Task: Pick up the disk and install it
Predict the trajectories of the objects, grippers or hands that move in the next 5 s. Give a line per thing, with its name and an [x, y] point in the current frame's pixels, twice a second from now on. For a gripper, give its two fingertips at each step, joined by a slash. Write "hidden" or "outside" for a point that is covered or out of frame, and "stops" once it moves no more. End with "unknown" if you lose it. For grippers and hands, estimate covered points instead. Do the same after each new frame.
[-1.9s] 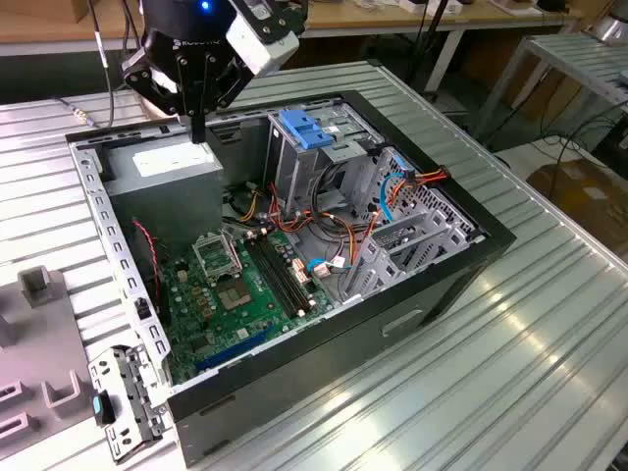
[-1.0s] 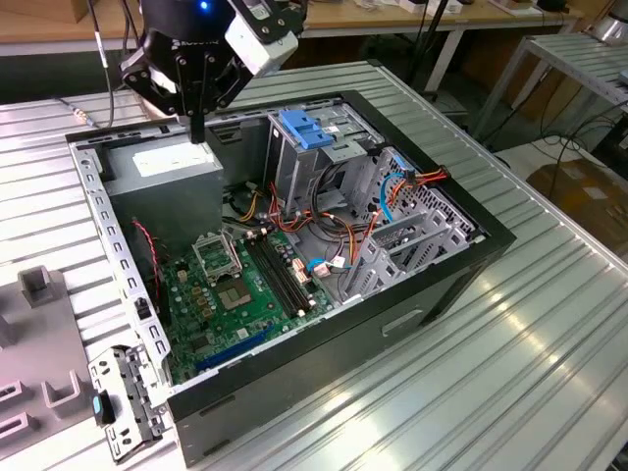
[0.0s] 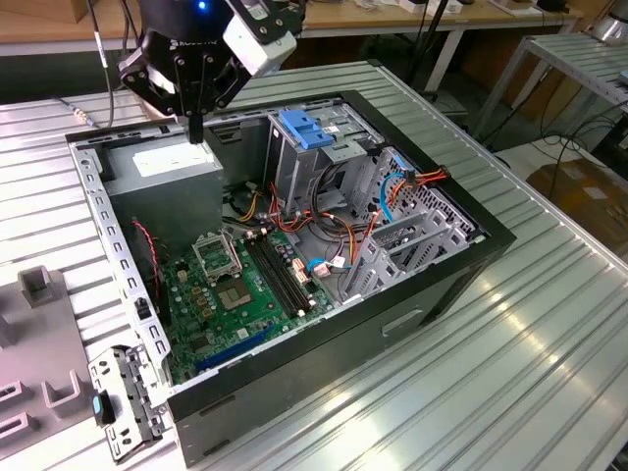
gripper: [198, 141]/[197, 141] [195, 142]/[195, 142] [192, 143]/[191, 143] [188, 143]/[188, 143] [184, 144]/[184, 144] [181, 145]/[181, 145] [178, 146]/[177, 146] [174, 146]/[174, 146] [170, 147]/[169, 147] [167, 148]/[166, 148] [163, 149]/[162, 149]

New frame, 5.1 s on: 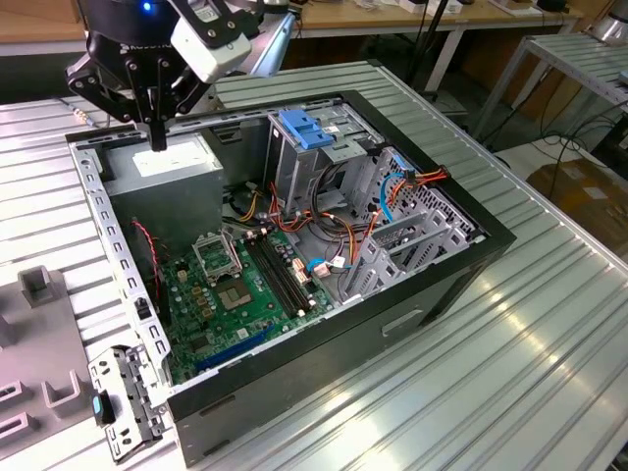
gripper: [162, 149]/[162, 149] [158, 150]/[158, 150] [155, 151]/[154, 151] [150, 152]/[149, 152] [145, 153]/[144, 153] [140, 154]/[139, 154] [136, 155]/[135, 155] [131, 156]/[131, 156] [127, 157]/[127, 157] [123, 158]/[123, 158] [118, 159]/[117, 159]

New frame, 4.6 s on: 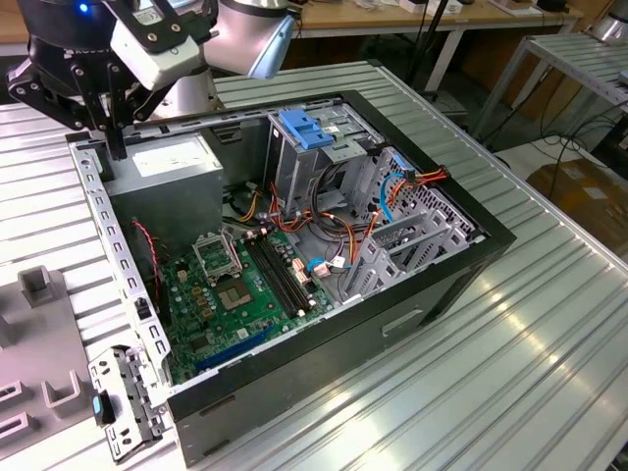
gripper: [122, 158]/[122, 158] [117, 159]/[117, 159] [114, 160]/[113, 160] [109, 161]/[109, 161] [104, 162]/[103, 162] [99, 163]/[99, 163] [94, 164]/[93, 164] [89, 165]/[88, 165] [83, 167]/[82, 167] [75, 168]/[75, 168] [69, 170]/[69, 170]

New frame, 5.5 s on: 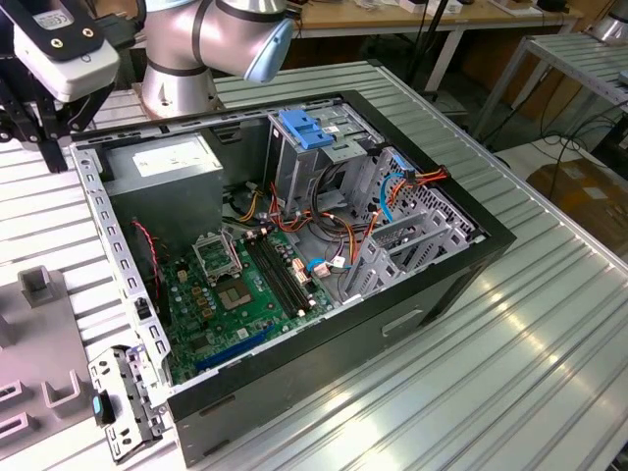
gripper: [63, 171]/[63, 171] [58, 172]/[57, 172] [53, 173]/[52, 173] [48, 174]/[47, 174] [42, 176]/[41, 176] [35, 177]/[34, 177] [29, 179]/[28, 179] [24, 180]/[23, 180] [19, 181]/[18, 181] [11, 182]/[11, 183] [3, 184]/[2, 185]

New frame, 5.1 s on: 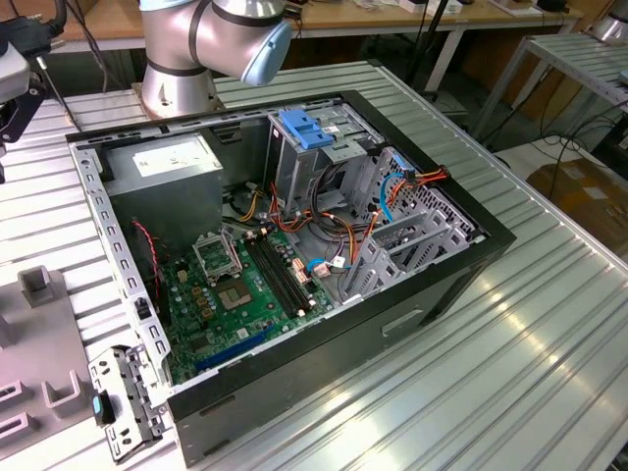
gripper: [1, 185]/[0, 185] outside outside outside outside outside outside outside stops

